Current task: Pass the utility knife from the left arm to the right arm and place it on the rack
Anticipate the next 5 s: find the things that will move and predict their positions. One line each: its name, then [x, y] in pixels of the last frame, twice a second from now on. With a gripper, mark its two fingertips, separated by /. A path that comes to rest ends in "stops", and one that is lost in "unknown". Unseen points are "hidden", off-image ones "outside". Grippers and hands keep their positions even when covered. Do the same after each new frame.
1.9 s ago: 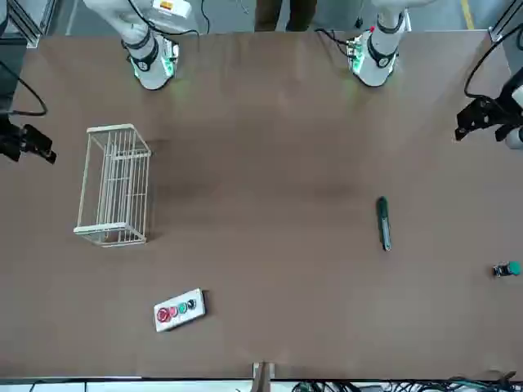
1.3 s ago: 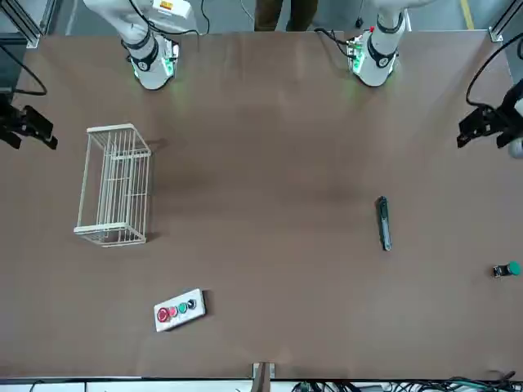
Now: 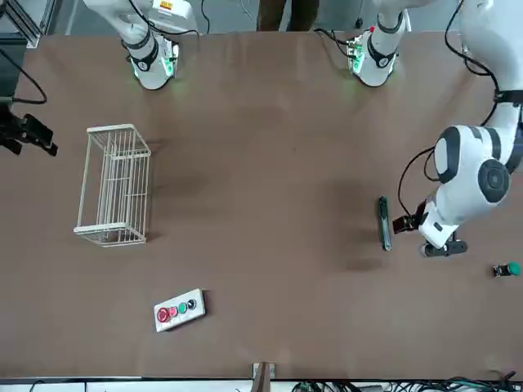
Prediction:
dark green utility knife: [384, 223] [384, 223] [384, 223] [384, 223] [384, 223] [384, 223] [384, 223] [384, 224] [385, 226] [373, 230] [333, 229]
left gripper: [54, 156]/[58, 148] [61, 153]/[64, 145] [66, 152]/[69, 144] [69, 154]/[71, 146] [71, 156]/[74, 147] [74, 154]/[76, 146] [73, 153]/[76, 144] [71, 149]/[74, 140] [71, 145]/[73, 135] [91, 134]/[94, 126] [102, 142]/[108, 139]
right gripper: [395, 234]/[392, 222] [388, 237]/[385, 225] [382, 239]/[380, 228] [381, 239]/[378, 229] [379, 240]/[376, 230] [379, 240]/[376, 230] [380, 239]/[379, 231] [381, 238]/[381, 232] [384, 240]/[386, 233] [376, 249]/[379, 241] [340, 248]/[345, 241]

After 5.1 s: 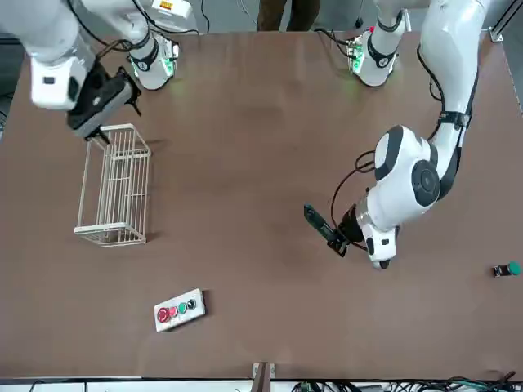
dark green utility knife: [324, 229] [305, 222] [284, 204] [272, 191] [269, 184] stops
left gripper: [104, 145]/[110, 143] [145, 146]/[157, 146] [196, 167]/[211, 167] [227, 172]/[242, 172] [241, 187]/[253, 188] [243, 191]/[255, 193] [243, 192]/[255, 194] [247, 189]/[257, 191] [252, 185]/[260, 187] stops
right gripper: [332, 247]/[337, 240] [315, 241]/[320, 233] [294, 222]/[299, 215] [282, 211]/[288, 204] [279, 205]/[284, 197] [278, 201]/[284, 195] [278, 201]/[284, 194] [279, 201]/[285, 194] [279, 201]/[285, 194] [279, 200]/[286, 194] [281, 207]/[291, 211]

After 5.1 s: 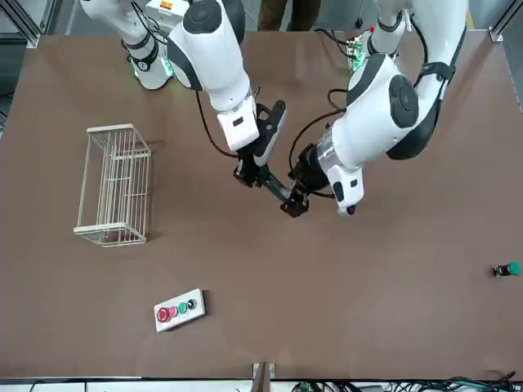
dark green utility knife: [271, 183] [243, 194] [180, 187] [108, 175] [110, 177] [112, 178] [112, 181] [113, 183] [114, 185] stops
left gripper: [252, 186]/[260, 186] [229, 189]/[237, 186] [170, 179]/[179, 176] [103, 166]/[112, 163] [106, 169]/[114, 166] [108, 172]/[116, 169] [109, 174]/[118, 172] [110, 175]/[119, 173] stops
right gripper: [282, 208]/[293, 215] [332, 214]/[343, 219] [370, 203]/[380, 208] [404, 186]/[413, 194] [422, 170]/[425, 170] [439, 154]/[438, 147] [445, 153]/[443, 144] [440, 154]/[438, 145] [431, 156]/[428, 147] stops

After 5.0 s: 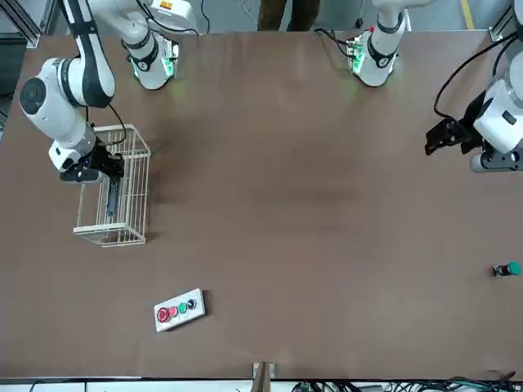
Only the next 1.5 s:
left gripper: [113, 177]/[122, 175] [108, 172]/[121, 169] [95, 156]/[98, 147] [65, 141]/[68, 133]

